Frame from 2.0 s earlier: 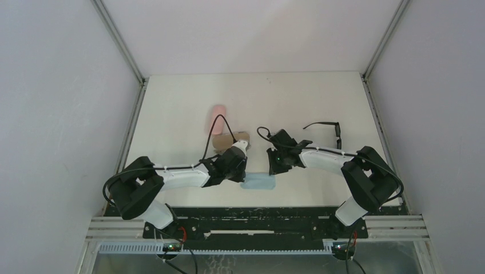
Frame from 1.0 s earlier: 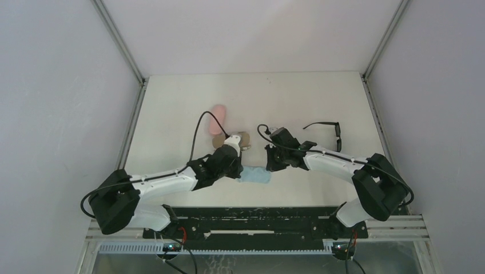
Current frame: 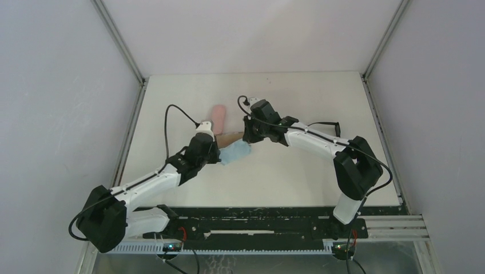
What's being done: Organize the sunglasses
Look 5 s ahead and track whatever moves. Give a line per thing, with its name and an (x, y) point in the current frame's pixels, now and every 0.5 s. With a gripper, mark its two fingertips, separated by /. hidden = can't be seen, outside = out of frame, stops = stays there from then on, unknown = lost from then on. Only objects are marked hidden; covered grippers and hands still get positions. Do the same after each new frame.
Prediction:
light blue cleaning cloth: (235, 152) (234, 147) (233, 143) stops
left gripper: (221, 158)/(220, 160) (220, 151)/(219, 153) (221, 147)/(220, 149) (221, 147)/(220, 148) (221, 146)/(220, 148) (221, 146)/(220, 147) stops

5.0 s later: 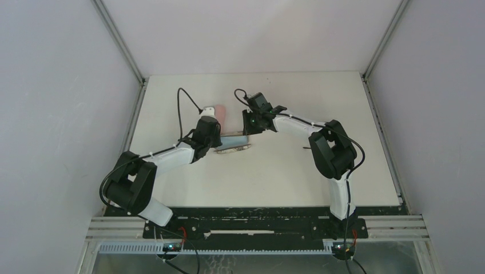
light blue cleaning cloth: (232, 142) (232, 143) (232, 144) (233, 145) (233, 145) (235, 146) (235, 145) (238, 145) (243, 145) stops
patterned glasses case with tan lining: (231, 142) (231, 142) (231, 142) (232, 143) (233, 145) (233, 144) (233, 144) (238, 144) (243, 144) stops
left gripper: (222, 142)/(220, 145) (220, 142)/(216, 144) (216, 152)/(211, 155) (218, 155)/(213, 158) (220, 158)/(215, 160) (222, 150)/(216, 152) (223, 148)/(218, 149) (229, 144)/(223, 145) (234, 142)/(229, 144) stops
right gripper: (243, 134)/(247, 134) (241, 128)/(246, 128) (239, 124)/(243, 125) (242, 132)/(246, 132) (245, 140)/(249, 139) (245, 149)/(249, 147) (251, 145)/(255, 146) (252, 145)/(257, 146) (250, 144)/(255, 145) (246, 144)/(251, 145) (242, 143)/(247, 144)

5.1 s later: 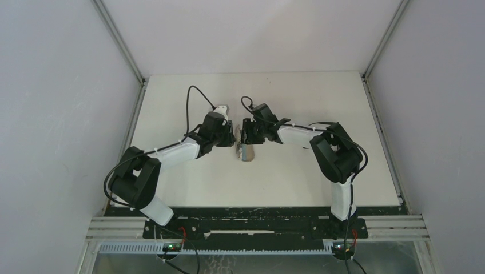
right gripper: (241, 143)/(246, 144) (242, 143)/(247, 143) (242, 142)/(249, 142) (241, 143)/(249, 143) (243, 144)/(248, 144) (246, 144)/(249, 145) (246, 145)/(249, 145) (247, 147)/(251, 147) (249, 149)/(252, 149) stops

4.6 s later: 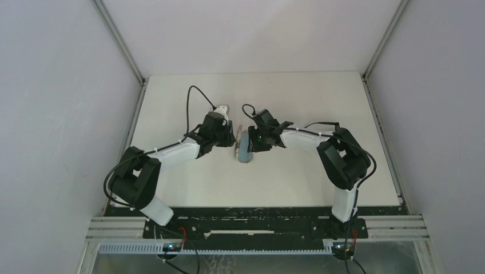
left gripper: (236, 142)/(230, 145) (236, 142)/(231, 145) (236, 142)/(231, 145) (235, 140)/(230, 143) (233, 141)/(228, 143) (228, 127)/(218, 120) (189, 103)/(151, 103) (176, 96)/(128, 101) (175, 96)/(127, 102) (174, 97)/(125, 104) (172, 98)/(123, 107)
right gripper: (248, 151)/(252, 151) (251, 151)/(255, 151) (275, 137)/(280, 140) (305, 137)/(310, 139) (311, 137)/(317, 139) (314, 136)/(320, 139) (325, 133)/(332, 136) (331, 135)/(339, 138) (334, 137)/(342, 140) (335, 136)/(341, 138) (335, 135)/(340, 136)

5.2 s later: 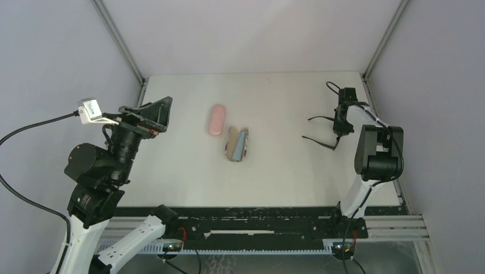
black sunglasses: (327, 132) (315, 132) (277, 145) (276, 151) (275, 157) (273, 158) (271, 153) (267, 146) (263, 143) (259, 141) (267, 137)
left gripper: (171, 98)/(122, 108) (180, 107)/(140, 110) (195, 122)/(168, 116) (196, 124)/(170, 118) (196, 126)/(172, 119) (201, 122)/(179, 117) (212, 109)/(195, 109) (231, 111)/(217, 113) (244, 115)/(224, 114) (255, 117)/(226, 111) (262, 119)/(228, 111)
right gripper: (336, 134)/(339, 135) (324, 132)/(327, 134) (286, 140)/(290, 142) (284, 146)/(288, 147) (282, 151)/(286, 151) (281, 151)/(284, 152) (279, 145)/(283, 146) (276, 139)/(280, 140) (272, 136)/(276, 137) (268, 135)/(272, 136) (274, 131)/(278, 132)

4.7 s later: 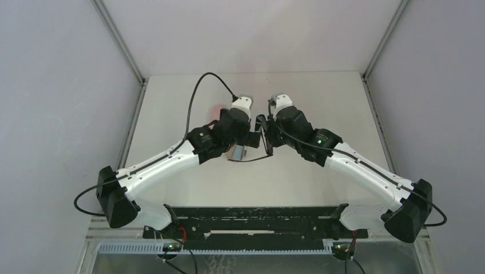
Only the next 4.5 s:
light blue cleaning cloth: (239, 146) (239, 146) (239, 146) (239, 146) (239, 146) (239, 146) (239, 146) (242, 146) (246, 145) (249, 144)
patterned glasses case with tan lining: (236, 144) (236, 144) (236, 144) (236, 144) (236, 144) (236, 144) (236, 144) (239, 144) (245, 143) (251, 142)
black sunglasses: (258, 141) (275, 133) (292, 125) (284, 126) (273, 129) (282, 134) (291, 139) (289, 142) (289, 147) (293, 151)
left gripper: (260, 118)/(227, 111) (264, 121)/(230, 111) (267, 123)/(233, 111) (271, 116)/(234, 102) (273, 116)/(238, 100) (241, 117)/(220, 110) (213, 120)/(206, 121) (222, 124)/(215, 125) (231, 122)/(224, 123) (238, 120)/(230, 120)
right gripper: (266, 135)/(270, 135) (282, 127)/(285, 129) (298, 120)/(300, 123) (288, 122)/(290, 125) (274, 127)/(276, 130) (283, 133)/(284, 136) (291, 138)/(292, 141) (289, 141)/(290, 144) (289, 145)/(290, 148) (293, 150)/(295, 152)

